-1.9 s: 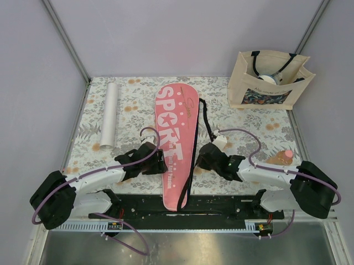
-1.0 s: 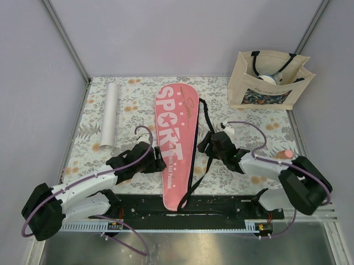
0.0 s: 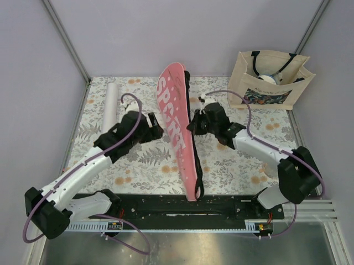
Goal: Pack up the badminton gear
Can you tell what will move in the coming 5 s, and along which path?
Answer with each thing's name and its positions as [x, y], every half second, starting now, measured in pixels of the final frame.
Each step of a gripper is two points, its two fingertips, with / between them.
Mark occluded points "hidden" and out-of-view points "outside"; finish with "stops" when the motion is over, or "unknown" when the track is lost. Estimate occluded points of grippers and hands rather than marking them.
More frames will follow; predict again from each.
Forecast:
pink racket bag: [180, 126] [196, 122] [191, 138] [186, 140] [181, 141] [179, 142] [180, 143] stops
robot's left gripper: [147, 134]/[162, 130] [125, 103]/[139, 95] [138, 118]/[151, 112] [122, 107]/[130, 96] [122, 114]/[130, 103] [120, 117]/[123, 114] [126, 123]/[128, 121] stops
robot's right gripper: [189, 127]/[189, 127] [205, 128]/[205, 128] [194, 146]/[194, 146] [193, 144]/[193, 144] [189, 146]/[189, 146] [188, 147]/[188, 147] [183, 156]/[185, 148] [161, 136]/[167, 127] [169, 136]/[175, 127] [167, 130]/[167, 130] [150, 164]/[150, 164]

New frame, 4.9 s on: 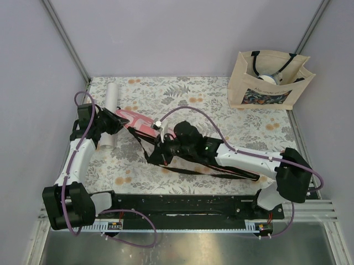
robot's right gripper: [148, 160]/[148, 160] [151, 165]/[152, 164] [146, 173]/[146, 173] [148, 175]/[153, 167] [143, 128]/[148, 125] [136, 130]/[141, 128] [135, 131]/[140, 130] [134, 131]/[139, 131] [133, 131]/[137, 132] [135, 131]/[135, 131] [147, 135]/[147, 135]

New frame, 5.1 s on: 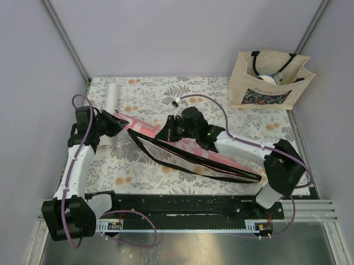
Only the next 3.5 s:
pink racket bag: [183, 149] [172, 133] [170, 131] [177, 128] [184, 124] [187, 126] stops
white shuttlecock tube: [110, 116] [110, 116] [101, 117] [107, 117] [112, 116] stops
robot's left gripper: [126, 123]/[127, 122] [112, 111]/[113, 110] [107, 109]/[108, 108] [110, 99]/[111, 97] [136, 86]/[137, 85] [145, 88]/[156, 81] [136, 95]/[154, 91] [139, 129]/[155, 131]
robot's right gripper: [157, 137]/[157, 137] [215, 138]/[215, 138] [248, 146]/[248, 146] [236, 135]/[247, 139] [206, 134]/[220, 130] [196, 138]/[208, 136] [203, 135]/[219, 132] [215, 138]/[231, 135]

